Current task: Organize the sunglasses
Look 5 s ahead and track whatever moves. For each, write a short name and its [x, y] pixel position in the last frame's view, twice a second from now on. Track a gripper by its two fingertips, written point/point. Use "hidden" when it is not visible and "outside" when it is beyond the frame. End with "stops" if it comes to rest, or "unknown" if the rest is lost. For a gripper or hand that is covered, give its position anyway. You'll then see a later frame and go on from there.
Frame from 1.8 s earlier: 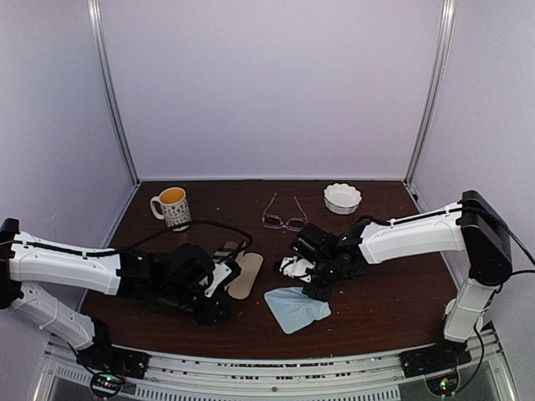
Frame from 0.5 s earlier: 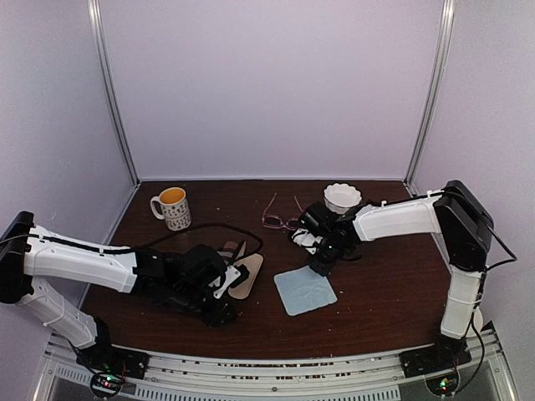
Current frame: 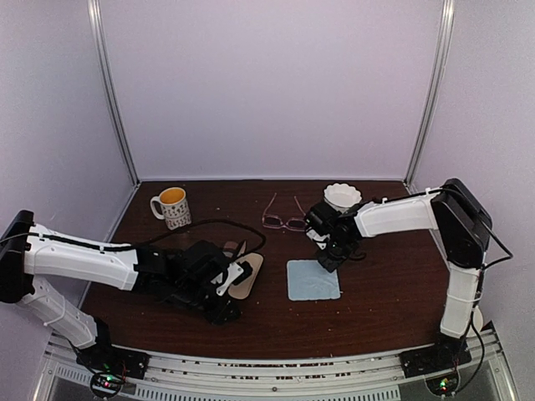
light blue cleaning cloth: [313, 280] [313, 280] [313, 280] [313, 280] [313, 280] [313, 280] [313, 280] [313, 280] [312, 283] [310, 293] [308, 294]
robot's left gripper: [231, 307]/[239, 315] [236, 288]/[247, 300] [238, 225]/[263, 256] [266, 249]/[278, 280] [289, 295]/[290, 316] [295, 293]/[295, 306] [294, 292]/[293, 302] [295, 291]/[295, 294] [296, 299]/[296, 299] [297, 313]/[297, 313] [297, 314]/[297, 314]
robot's right gripper: [331, 260]/[331, 260] [330, 246]/[341, 239] [344, 232]/[359, 225] [362, 237]/[384, 235] [365, 247]/[387, 249] [364, 255]/[385, 258] [363, 257]/[384, 260] [362, 258]/[383, 261] [346, 282]/[364, 288] [333, 297]/[348, 301] [325, 303]/[339, 306]

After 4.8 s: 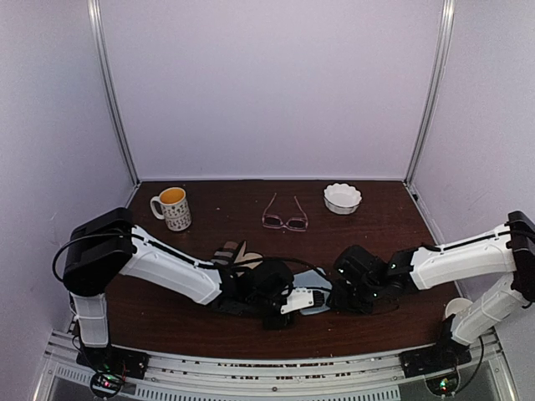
light blue cleaning cloth: [308, 294] [308, 295] [308, 296] [310, 300] [314, 308] stops
robot's left gripper: [297, 314]/[297, 314] [297, 314]/[297, 314] [296, 315]/[296, 315] [296, 315]/[296, 315] [304, 330]/[304, 330] [314, 336]/[314, 336] [313, 332]/[313, 332] [310, 330]/[310, 330] [311, 325]/[311, 325] [308, 319]/[308, 319] [304, 315]/[304, 315]
robot's right gripper: [327, 303]/[341, 306] [323, 302]/[337, 305] [325, 302]/[330, 303] [327, 302]/[327, 302] [339, 313]/[339, 313] [348, 317]/[348, 317] [345, 312]/[345, 312] [344, 310]/[346, 310] [340, 306]/[345, 306] [338, 300]/[343, 300] [337, 297]/[342, 298]

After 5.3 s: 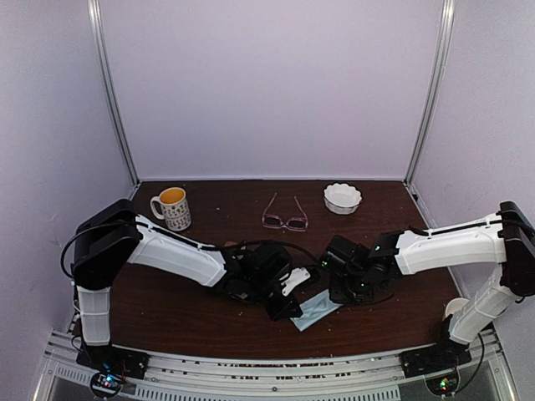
robot's left gripper: [300, 314]/[300, 314] [296, 313]/[297, 314] [294, 298]/[299, 306] [304, 323]/[306, 334] [298, 325]/[300, 335] [300, 329]/[301, 340] [303, 325]/[304, 335] [301, 321]/[302, 329] [301, 320]/[301, 338] [303, 318]/[304, 329] [301, 319]/[301, 319]
robot's right gripper: [337, 297]/[342, 298] [337, 297]/[341, 297] [339, 296]/[351, 297] [337, 300]/[350, 304] [331, 297]/[342, 302] [333, 304]/[344, 309] [334, 304]/[346, 309] [332, 302]/[342, 307] [334, 303]/[341, 307] [334, 303]/[340, 306] [336, 306]/[336, 306]

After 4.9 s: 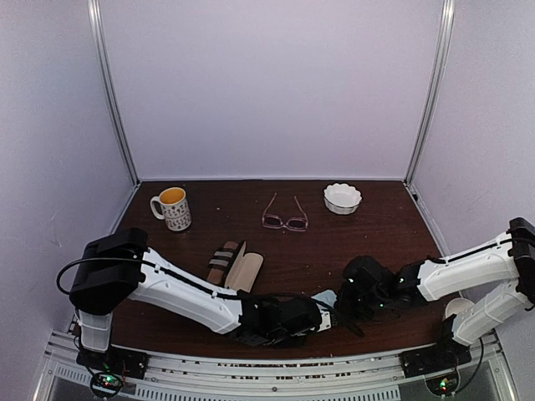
light blue cleaning cloth: [311, 312] [310, 312] [309, 308] [309, 305] [303, 300] [292, 298] [281, 296] [272, 293] [267, 287] [262, 282] [259, 279]
robot's left gripper: [301, 319]/[301, 319] [306, 323]/[306, 323] [307, 319]/[307, 319] [311, 313]/[311, 313] [294, 317]/[294, 317] [292, 315]/[292, 315] [277, 309]/[277, 309] [265, 306]/[265, 306] [261, 301]/[261, 301] [255, 295]/[255, 295] [252, 293]/[252, 293]
robot's right gripper: [336, 306]/[336, 306] [335, 304]/[335, 304] [337, 299]/[337, 299] [340, 294]/[340, 294] [326, 284]/[326, 284] [312, 283]/[312, 283] [295, 277]/[295, 277] [287, 270]/[287, 270] [280, 268]/[280, 268] [275, 262]/[275, 262] [271, 260]/[271, 260]

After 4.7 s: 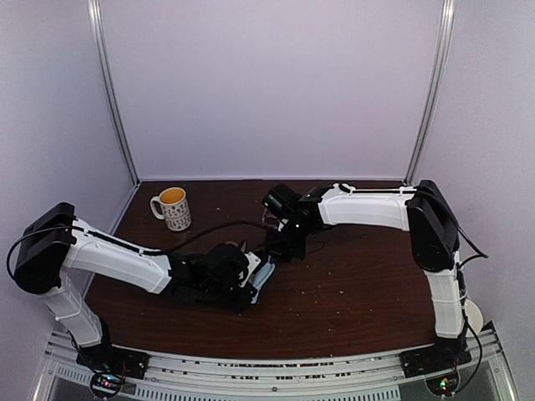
light blue cleaning cloth: [261, 280] [258, 279] [255, 277] [253, 276] [260, 272] [274, 272] [268, 278] [261, 282] [261, 281] [259, 281] [256, 281]
robot's left gripper: [253, 293]/[253, 293] [248, 292]/[248, 292] [242, 289]/[242, 289] [240, 289]/[240, 289] [253, 286]/[253, 286] [270, 293]/[270, 293] [263, 294]/[263, 294] [254, 294]/[254, 294] [253, 290]/[253, 290] [247, 290]/[247, 290] [244, 291]/[244, 291]
robot's right gripper: [273, 261]/[273, 261] [271, 262]/[271, 262] [266, 259]/[266, 259] [261, 259]/[261, 259] [274, 257]/[274, 257] [289, 257]/[289, 257] [285, 262]/[285, 262] [272, 261]/[272, 261] [277, 264]/[277, 264] [271, 258]/[271, 258] [267, 259]/[267, 259]

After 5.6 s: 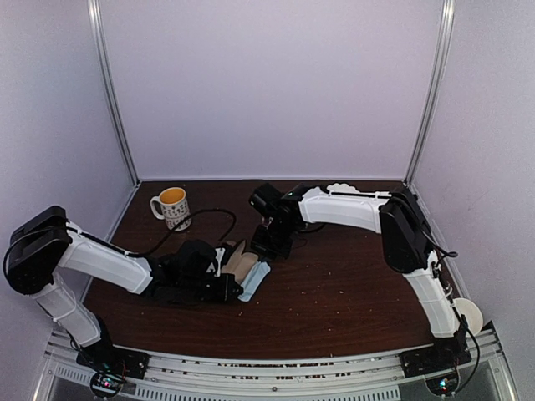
light blue cleaning cloth: [254, 281] [251, 278] [248, 278] [246, 276] [244, 274] [242, 274] stops
robot's left gripper: [242, 291]/[242, 291] [238, 286]/[238, 286] [235, 289]/[235, 289] [233, 291]/[233, 291] [229, 288]/[231, 288] [219, 281]/[226, 282] [217, 276]/[223, 277] [219, 268]/[225, 270] [178, 231]/[188, 235] [118, 217]/[151, 233] [87, 224]/[121, 234]
robot's right gripper: [262, 259]/[262, 259] [261, 257]/[261, 257] [258, 256]/[258, 256] [255, 256]/[255, 256] [254, 258]/[256, 259] [247, 254]/[254, 258] [242, 245]/[252, 252] [242, 245]/[253, 253] [261, 189]/[274, 194] [314, 156]/[349, 159] [329, 160]/[366, 164]

